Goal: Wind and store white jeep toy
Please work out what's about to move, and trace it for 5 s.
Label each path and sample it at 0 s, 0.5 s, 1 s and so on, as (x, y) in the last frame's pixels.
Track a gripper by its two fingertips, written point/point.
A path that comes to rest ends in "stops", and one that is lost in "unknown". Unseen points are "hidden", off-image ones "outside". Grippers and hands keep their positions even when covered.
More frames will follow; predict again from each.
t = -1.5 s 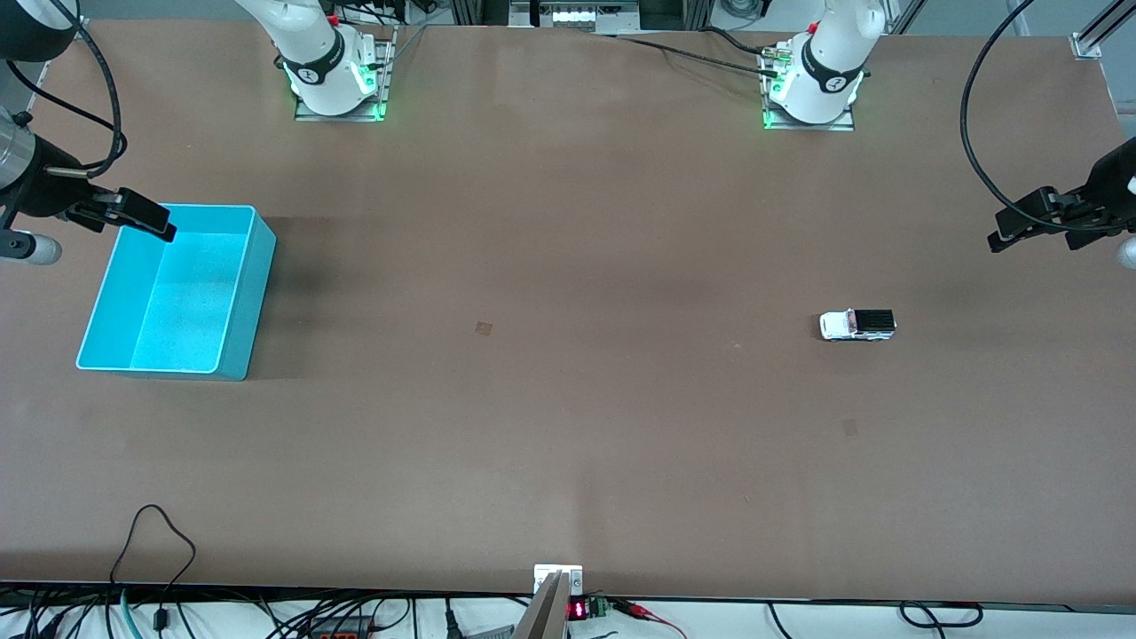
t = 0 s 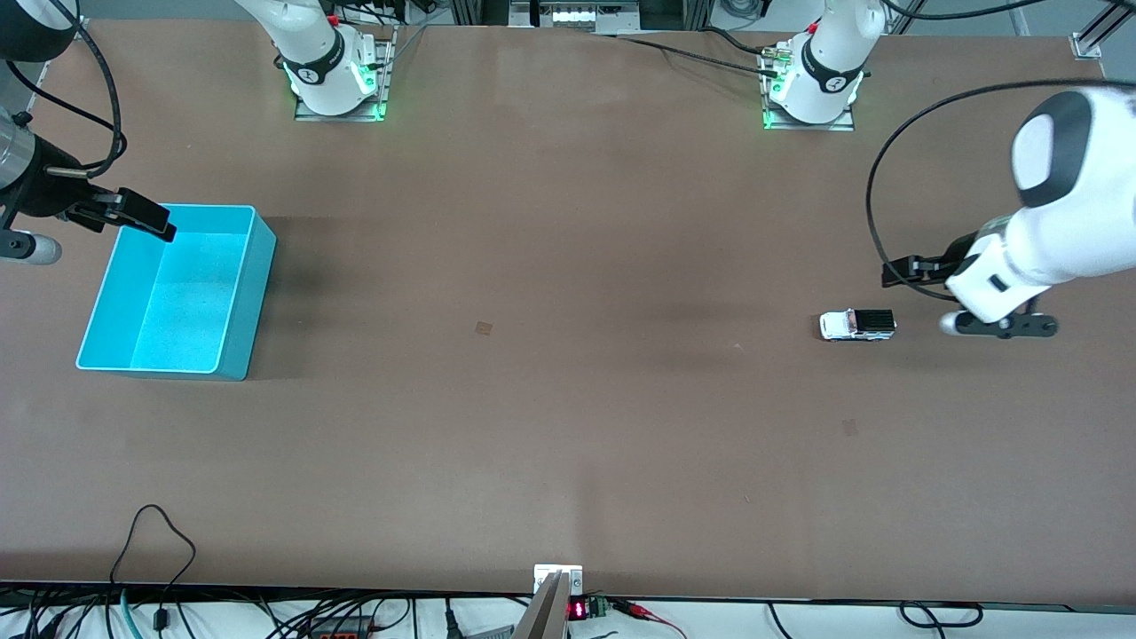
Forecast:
robot's left gripper: (886, 275)/(942, 276) (868, 275)/(917, 296) (880, 291)/(907, 334) (854, 285)/(868, 330) (869, 296)/(875, 342) (870, 294)/(875, 339) (871, 290)/(875, 335) (866, 290)/(868, 335) (869, 293)/(872, 337) (868, 295)/(870, 336) (866, 305)/(868, 329)

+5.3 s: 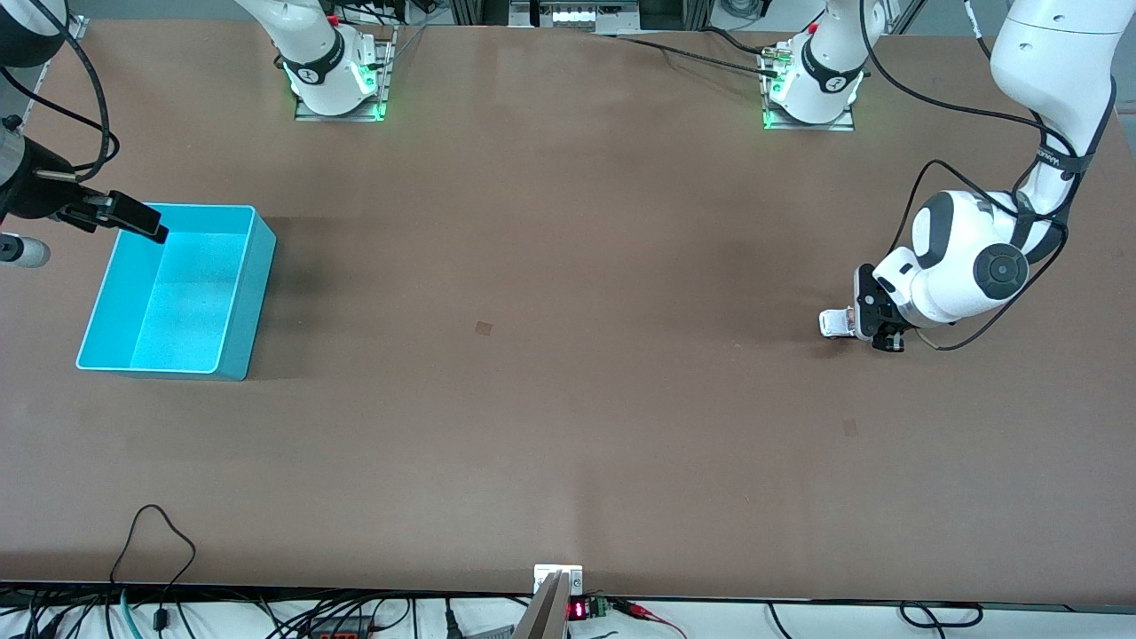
white jeep toy: (857, 321) (857, 321) (857, 321) (863, 323) (884, 323) (905, 321) (927, 319) (941, 319) (946, 318) (935, 318) (879, 319)
robot's left gripper: (866, 305)/(868, 329) (866, 305)/(868, 329) (866, 305)/(868, 329) (871, 305)/(873, 329) (893, 304)/(896, 328) (911, 302)/(916, 326) (935, 300)/(939, 324) (952, 299)/(956, 323) (956, 299)/(959, 322) (944, 289)/(946, 331) (969, 268)/(969, 315)

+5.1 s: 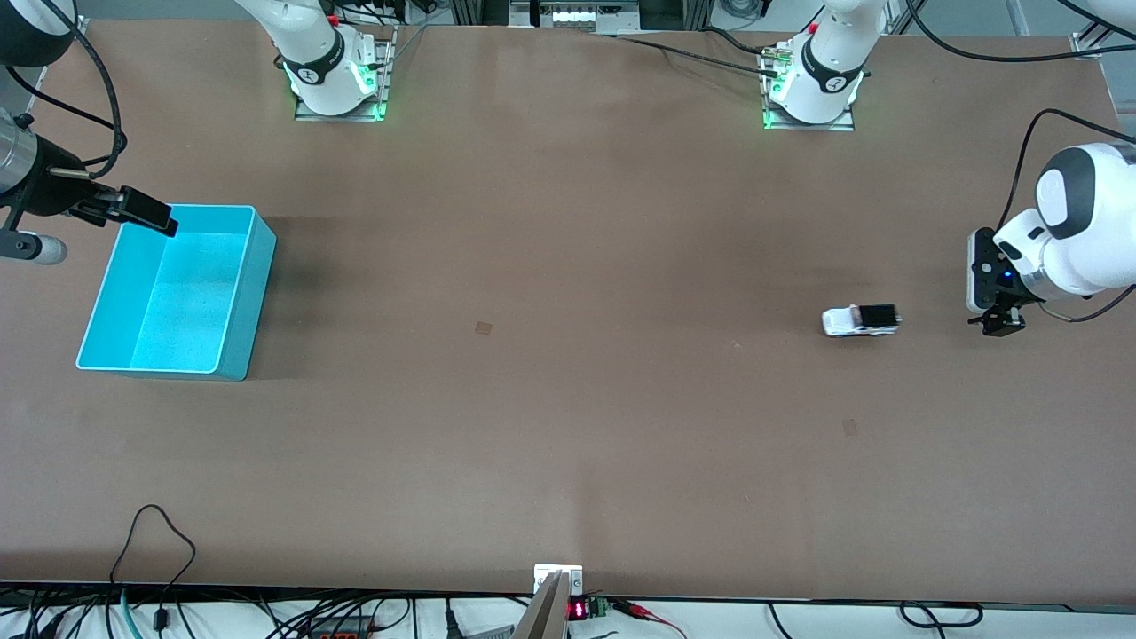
white jeep toy: (861, 319) (769, 323) (671, 326) (567, 330) (469, 333) (407, 334) (383, 335) stops
robot's left gripper: (973, 264)/(973, 313) (936, 274)/(935, 323) (945, 278)/(947, 331) (916, 278)/(931, 332) (896, 286)/(929, 336) (894, 298)/(948, 335) (916, 313)/(981, 328) (967, 309)/(1039, 309) (1000, 291)/(1069, 286) (996, 281)/(1066, 277) (1001, 280)/(1072, 275)
robot's right gripper: (111, 222)/(174, 230) (111, 222)/(174, 230) (111, 222)/(173, 230) (111, 222)/(173, 230) (114, 224)/(176, 233) (118, 228)/(180, 236) (135, 242)/(194, 250) (152, 248)/(210, 255) (188, 254)/(242, 269) (276, 264)/(314, 300) (325, 286)/(336, 334)

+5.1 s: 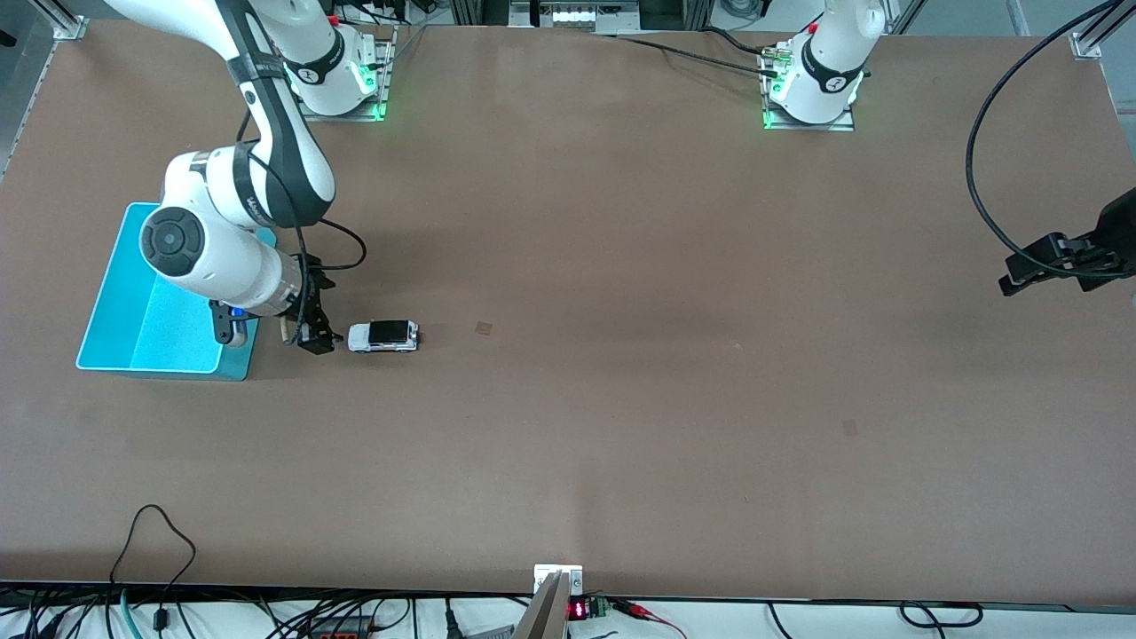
white jeep toy: (383, 335) (383, 335) (383, 335) (383, 335) (383, 335) (383, 335) (383, 335) (375, 334) (280, 305) (220, 290) (185, 284)
robot's right gripper: (329, 287)/(338, 336) (351, 298)/(350, 347) (365, 308)/(365, 355) (376, 309)/(377, 355) (382, 311)/(383, 356) (386, 315)/(391, 352) (389, 322)/(392, 346) (373, 319)/(381, 343) (286, 294)/(301, 316) (172, 255)/(197, 268) (146, 260)/(177, 263)

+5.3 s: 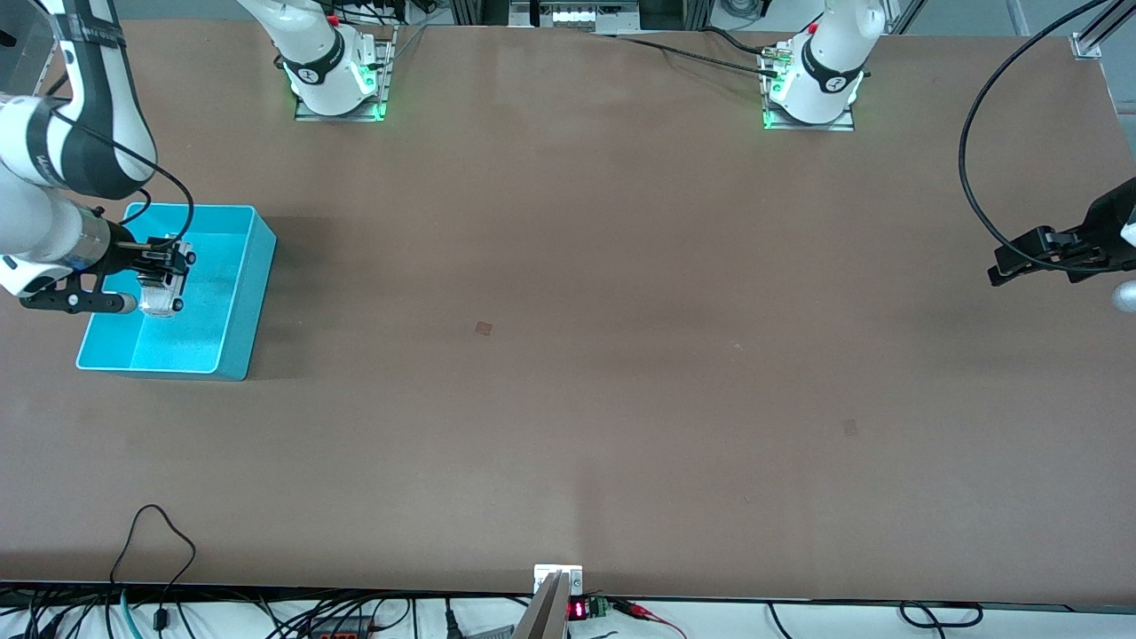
white jeep toy: (165, 280) (187, 274) (196, 270) (200, 271) (208, 275) stops
robot's right gripper: (153, 270)/(183, 271) (180, 270)/(208, 271) (186, 261)/(213, 261) (187, 264)/(213, 264) (202, 270)/(227, 270) (200, 271)/(225, 270) (190, 269)/(228, 269) (153, 283)/(202, 285) (100, 283)/(157, 286) (60, 269)/(126, 272) (47, 252)/(114, 253)

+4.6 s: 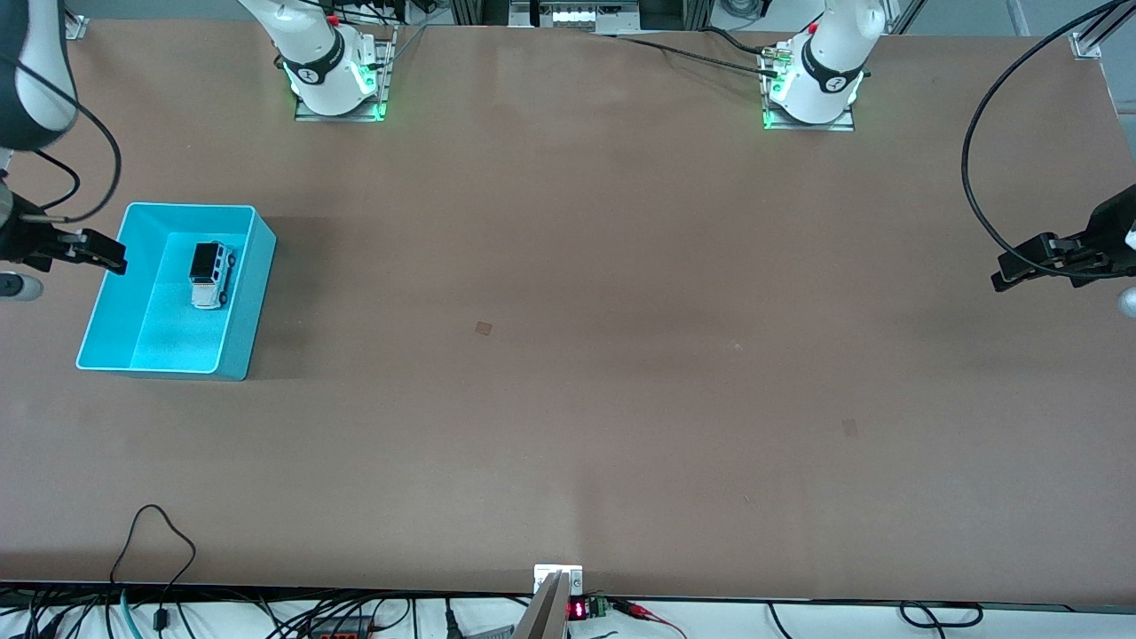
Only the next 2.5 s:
robot's right gripper: (58, 268)/(125, 270) (49, 246)/(116, 247) (74, 232)/(145, 228) (60, 242)/(132, 238) (64, 244)/(136, 240) (85, 246)/(156, 241)

